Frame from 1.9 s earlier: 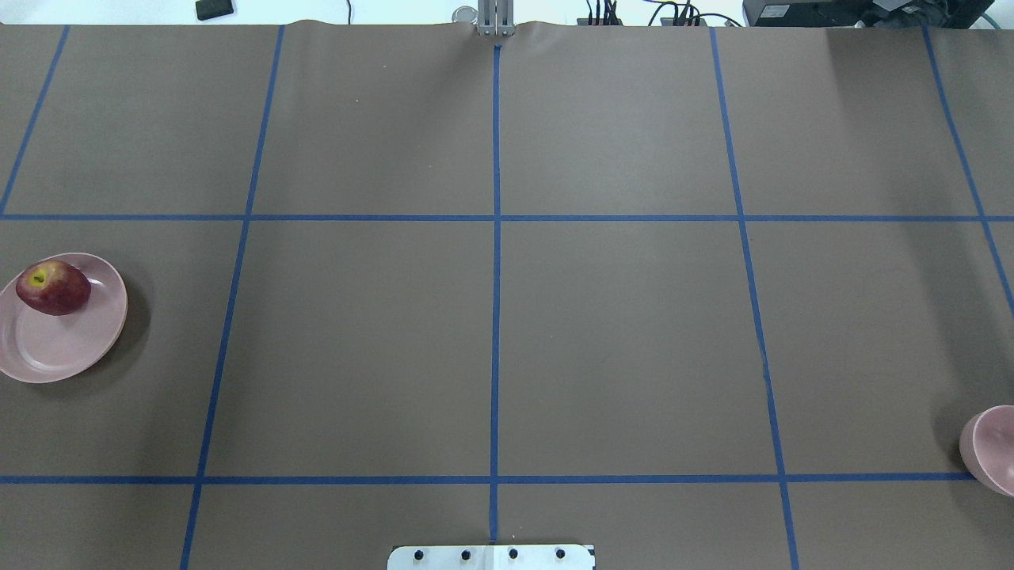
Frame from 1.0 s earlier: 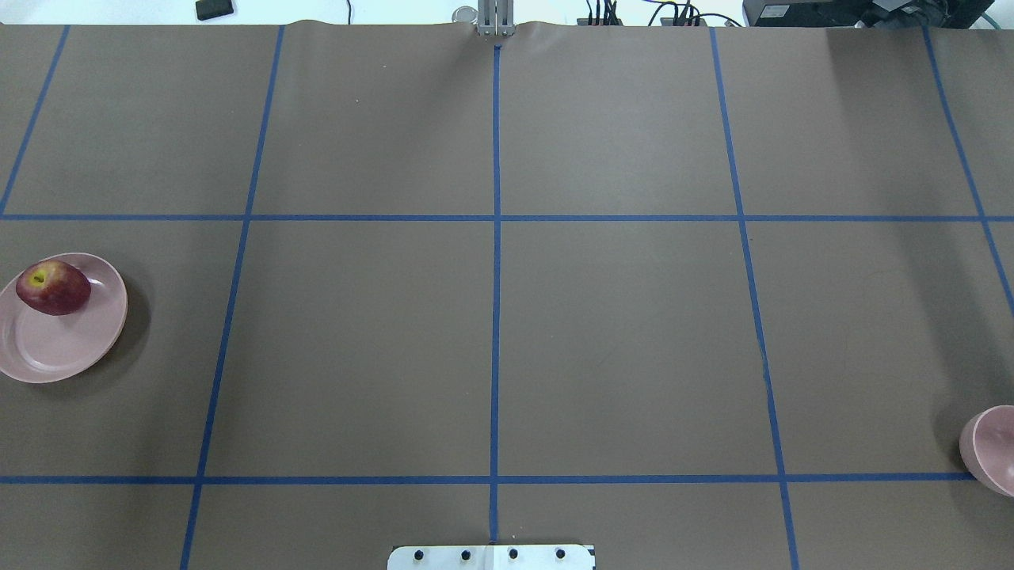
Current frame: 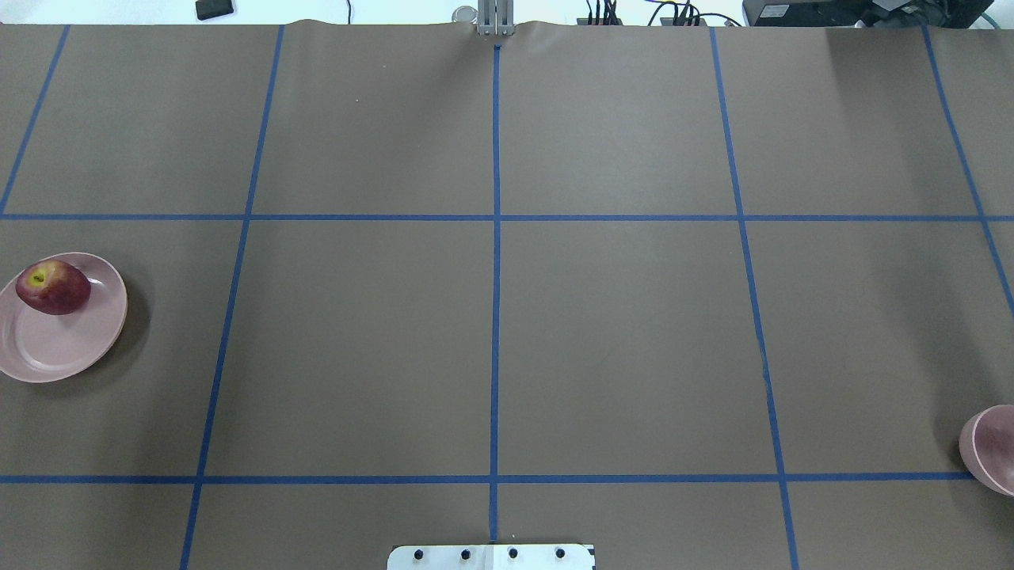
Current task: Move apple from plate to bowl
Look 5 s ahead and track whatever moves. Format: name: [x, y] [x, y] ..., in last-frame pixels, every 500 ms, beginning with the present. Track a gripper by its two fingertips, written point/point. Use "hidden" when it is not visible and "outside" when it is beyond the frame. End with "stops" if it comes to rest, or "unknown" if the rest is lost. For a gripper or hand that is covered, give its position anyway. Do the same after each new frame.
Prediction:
small pink bowl: [1000, 450] [1000, 450] [1000, 450] [1000, 450] [1000, 450] [994, 441] [977, 415] [942, 369] [813, 217] [654, 164] [546, 189]
robot's right gripper: outside outside outside outside outside outside outside [970, 375]/[971, 375] [850, 231]/[852, 231] [686, 163]/[688, 164] [576, 199]/[578, 199]

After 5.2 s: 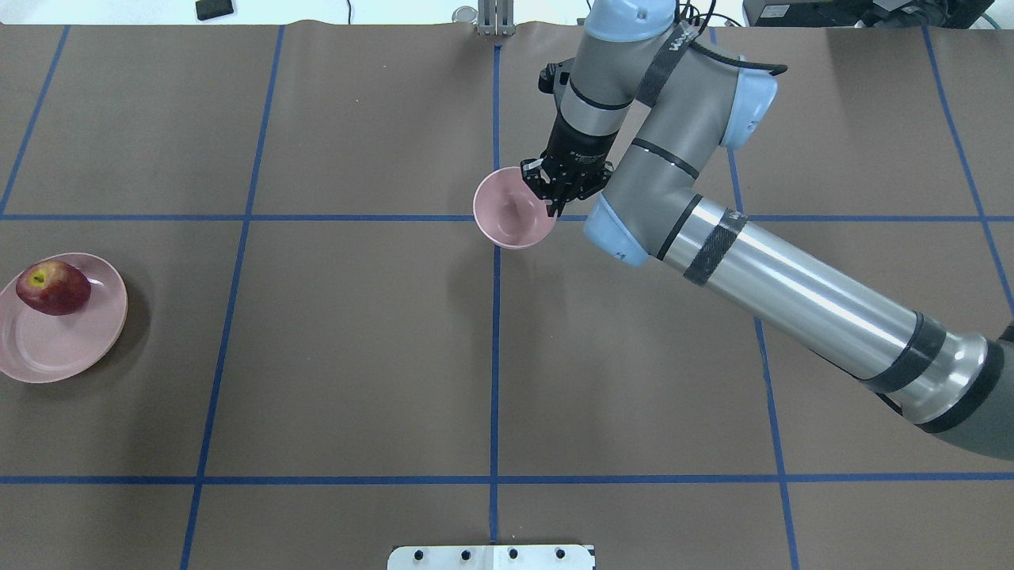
small pink bowl: [513, 207] [497, 231] [496, 239] stops
red apple: [54, 288] [54, 288] [54, 288] [54, 288] [54, 288] [54, 288] [54, 288] [54, 288] [54, 288] [55, 287] [80, 254]
robot's left gripper: outside outside outside outside outside/[34, 227] outside/[52, 259] outside/[60, 271] [4, 287]/[65, 286] [17, 296]/[77, 295] [24, 296]/[79, 296] [17, 277]/[68, 276]
robot's right gripper: [553, 213]/[556, 213] [531, 239]/[534, 239] [521, 233]/[549, 232] [553, 171]/[610, 175] [603, 150]/[660, 158] [620, 148]/[677, 157] [621, 148]/[678, 157] [623, 151]/[680, 159] [626, 153]/[683, 161] stops

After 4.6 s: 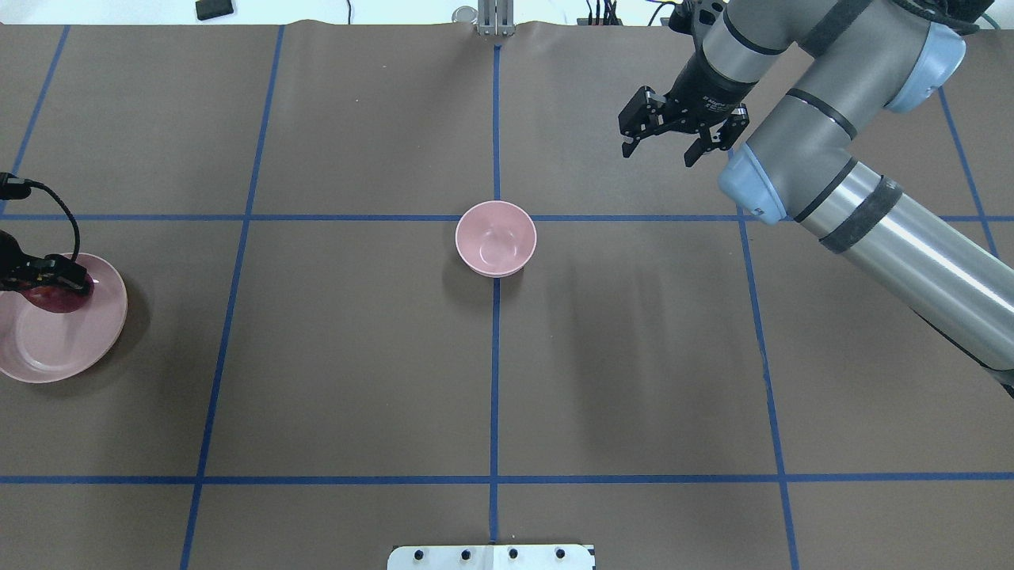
red apple: [57, 287] [89, 240] [187, 202] [356, 191] [449, 197] [487, 212] [495, 234] stops
robot's left gripper: [27, 294]/[78, 294] [21, 264]/[74, 263] [161, 203]/[216, 194] [347, 203]/[399, 186] [435, 204]/[484, 187] [465, 222]/[512, 204] [471, 248]/[517, 231] [471, 252]/[517, 236] [465, 246]/[520, 227] [455, 229]/[512, 211] [328, 192]/[386, 188]
robot's right gripper: [627, 155]/[684, 163] [639, 154]/[696, 163] [708, 140]/[765, 150] [766, 141]/[826, 143] [844, 144]/[906, 136] [867, 140]/[930, 132] [880, 151]/[943, 143] [881, 151]/[945, 143] [882, 151]/[945, 143] [891, 144]/[955, 136] [935, 149]/[1000, 141]

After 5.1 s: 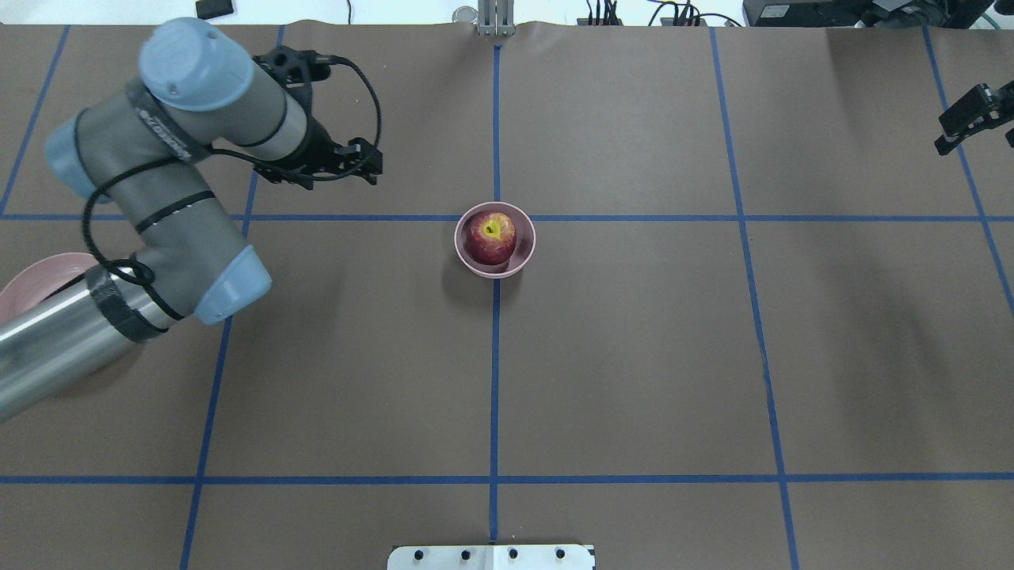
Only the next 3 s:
robot's left gripper: [310, 186]/[368, 182] [126, 124]/[191, 132] outside outside outside outside outside
robot's right gripper: [942, 150]/[1007, 143] [1001, 162]/outside outside outside outside outside outside

